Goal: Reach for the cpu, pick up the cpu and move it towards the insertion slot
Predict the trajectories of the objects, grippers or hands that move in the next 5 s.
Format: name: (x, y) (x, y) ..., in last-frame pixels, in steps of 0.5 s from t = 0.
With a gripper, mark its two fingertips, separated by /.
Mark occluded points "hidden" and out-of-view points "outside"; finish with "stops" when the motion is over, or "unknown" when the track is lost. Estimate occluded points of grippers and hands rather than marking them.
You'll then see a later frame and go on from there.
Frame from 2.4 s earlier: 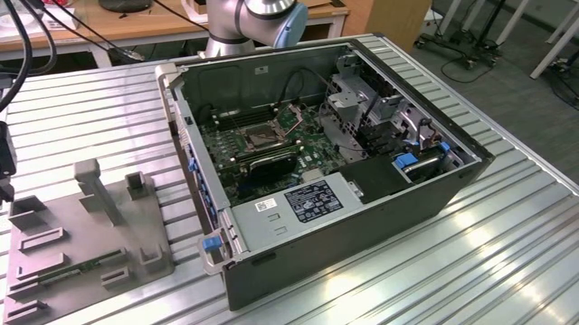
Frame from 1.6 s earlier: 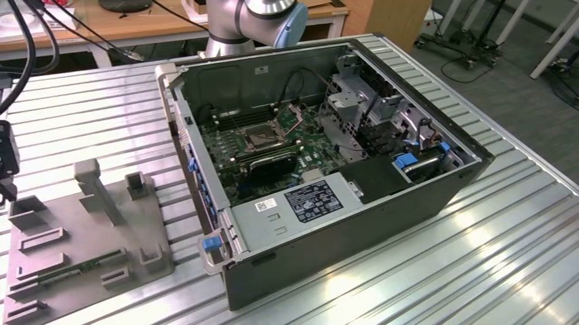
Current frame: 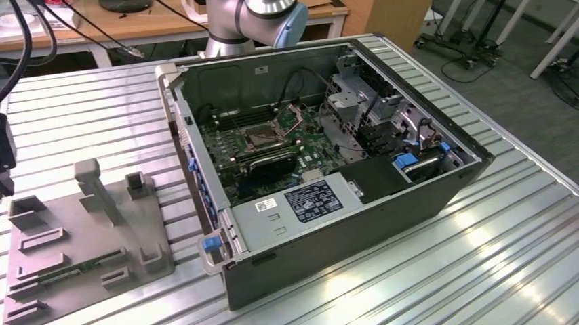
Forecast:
gripper: (10, 190)/outside (6, 186)/outside (0, 180)/outside outside outside outside (0, 169)/outside (6, 167)/outside (11, 166)/outside stops

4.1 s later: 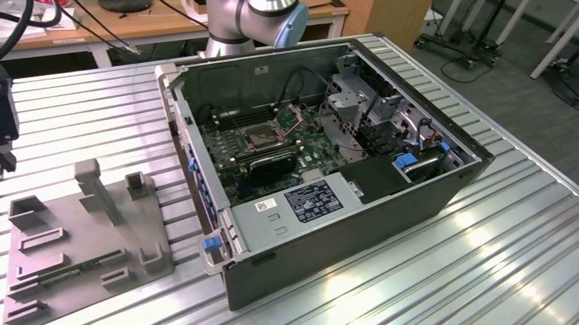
gripper: (12, 166)/outside (13, 165)/outside (12, 163)/outside (15, 162)/outside (19, 162)/outside (23, 161)/outside (27, 160)/outside stops

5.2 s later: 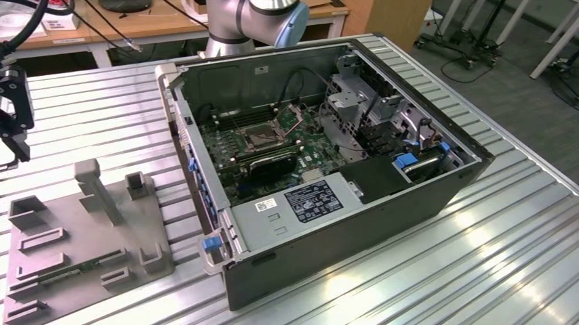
square silver CPU chip: (0, 157) (0, 155) (1, 154) (5, 152) (9, 151) (13, 149) (18, 148) (24, 147) (29, 146) (38, 144) (43, 143)
gripper: (26, 156)/outside (29, 155)/outside (32, 155)/outside (39, 153)/outside (43, 152)/outside (44, 150)/outside (48, 149)/(0, 161) (55, 148)/(8, 159) (62, 146)/(16, 158) (69, 145)/(24, 156) (75, 143)/(30, 154)

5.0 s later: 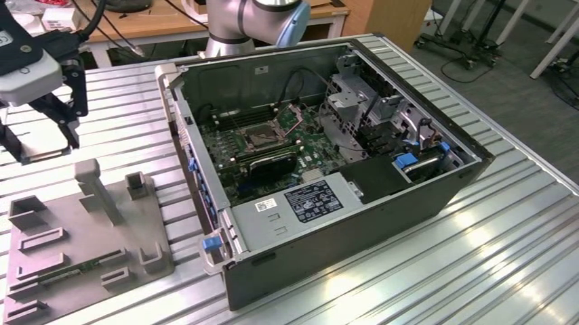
square silver CPU chip: (43, 143) (51, 141) (59, 139) (66, 138) (73, 137) (78, 135) (84, 134) (90, 133) (97, 132) (103, 131) (108, 130)
gripper: (75, 143)/(30, 154) (83, 142)/(39, 153) (90, 140)/(46, 151) (96, 139)/(53, 150) (101, 138)/(59, 148) (106, 137)/(64, 147) (111, 136)/(70, 146) (117, 134)/(76, 145) (123, 133)/(83, 143) (128, 132)/(88, 142) (133, 131)/(94, 141)

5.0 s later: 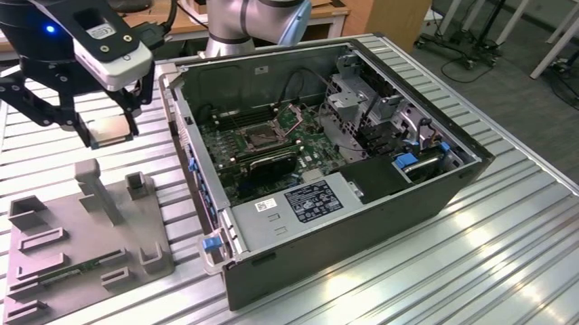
square silver CPU chip: (108, 130) (112, 129) (116, 128) (120, 128) (124, 127) (128, 126) (131, 126) (134, 125) (137, 124) (140, 123) (143, 123)
gripper: (133, 131)/(94, 141) (136, 130)/(97, 140) (140, 129)/(102, 139) (144, 129)/(105, 138) (147, 128)/(109, 137) (151, 127)/(113, 137) (154, 126)/(117, 136) (156, 126)/(119, 135) (159, 125)/(122, 135) (162, 125)/(126, 134) (167, 124)/(130, 133)

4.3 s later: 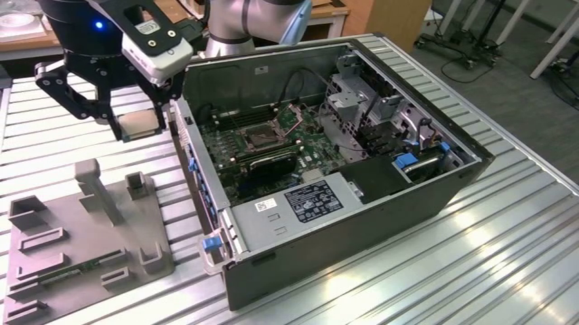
square silver CPU chip: (138, 124) (142, 123) (145, 122) (148, 122) (150, 121) (150, 121) (151, 121) (152, 121) (156, 120) (160, 120) (163, 118)
gripper: (161, 125)/(124, 134) (164, 124)/(128, 134) (168, 124)/(132, 133) (171, 123)/(135, 132) (171, 123)/(135, 132) (172, 123)/(136, 132) (172, 123)/(136, 132) (173, 123)/(137, 132) (176, 122)/(140, 131) (181, 121)/(146, 130) (183, 120)/(149, 129)

